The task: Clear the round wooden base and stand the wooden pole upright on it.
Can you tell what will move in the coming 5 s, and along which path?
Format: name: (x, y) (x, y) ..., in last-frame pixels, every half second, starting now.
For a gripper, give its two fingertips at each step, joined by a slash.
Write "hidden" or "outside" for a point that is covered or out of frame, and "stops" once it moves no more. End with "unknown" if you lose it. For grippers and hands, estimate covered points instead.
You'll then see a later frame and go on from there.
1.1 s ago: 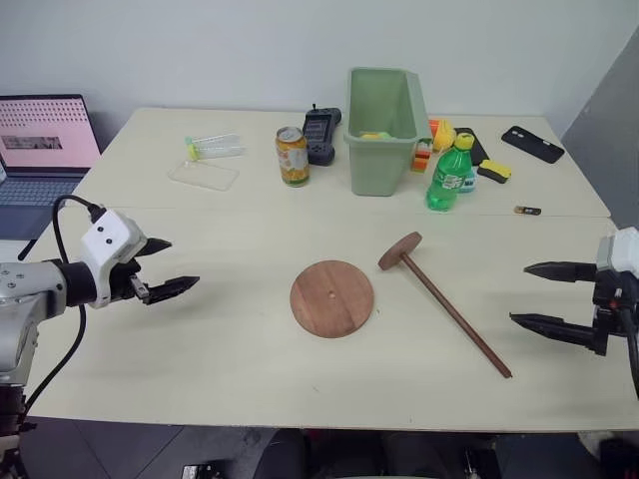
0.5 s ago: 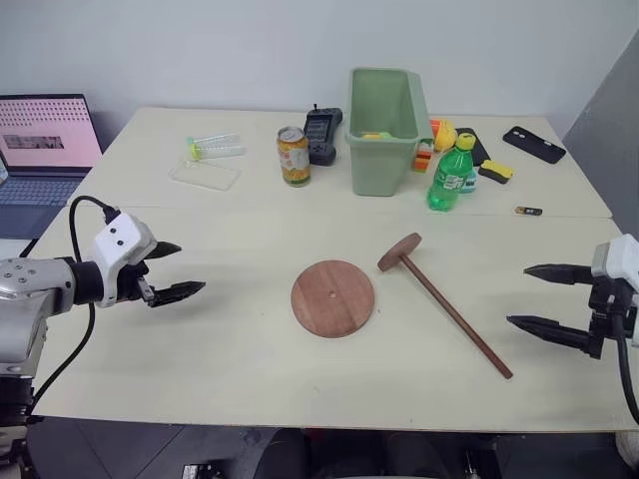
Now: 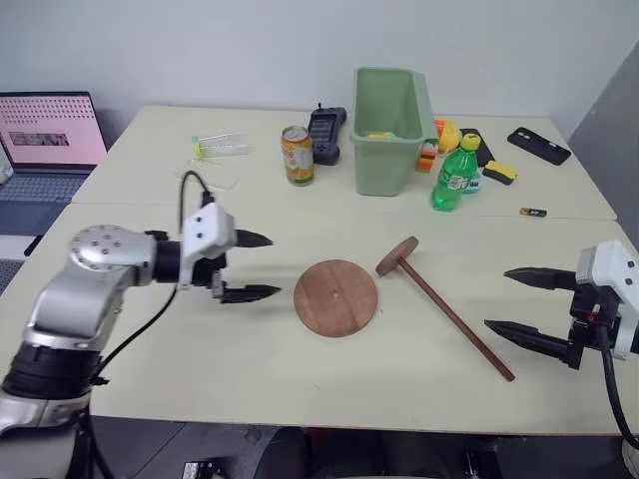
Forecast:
wooden pole with disc top: (432, 293) (427, 295) (427, 295) (426, 296) (423, 298) (415, 220) (368, 105) (338, 150) (330, 179) (326, 185) (323, 192)
left gripper: (274, 242)/(282, 289) (342, 267)/(341, 319) (356, 279)/(355, 333) (364, 282)/(364, 336) (369, 279)/(371, 335) (326, 236)/(335, 286) (280, 248)/(288, 297) (279, 264)/(284, 314) stops
right gripper: (503, 273)/(484, 321) (470, 262)/(444, 300) (437, 274)/(414, 299) (421, 282)/(406, 295) (413, 289)/(406, 296) (407, 220)/(402, 225) (352, 136)/(343, 144) (324, 173)/(315, 182) (319, 197)/(310, 205) (316, 203)/(308, 210) (313, 209)/(306, 216)

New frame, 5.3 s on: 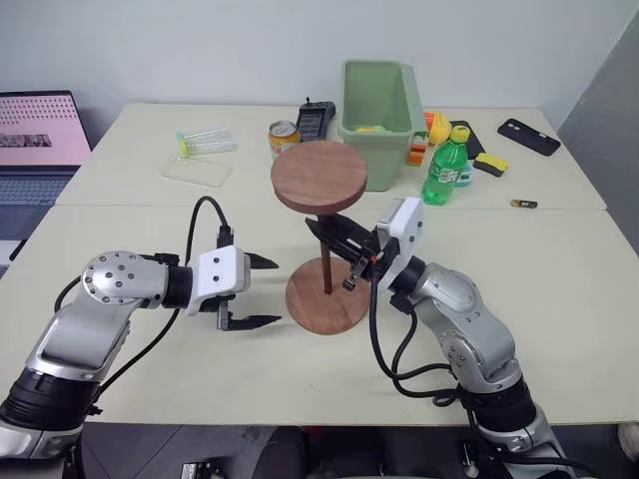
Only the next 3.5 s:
wooden pole with disc top: (321, 196) (319, 199) (319, 200) (320, 203) (321, 207) (324, 209) stops
right gripper: (312, 213)/(305, 220) (310, 216)/(304, 222) (310, 217)/(305, 223) (310, 221)/(305, 227) (312, 224)/(306, 230) (319, 232)/(311, 244) (331, 247)/(315, 277) (356, 256)/(337, 297)

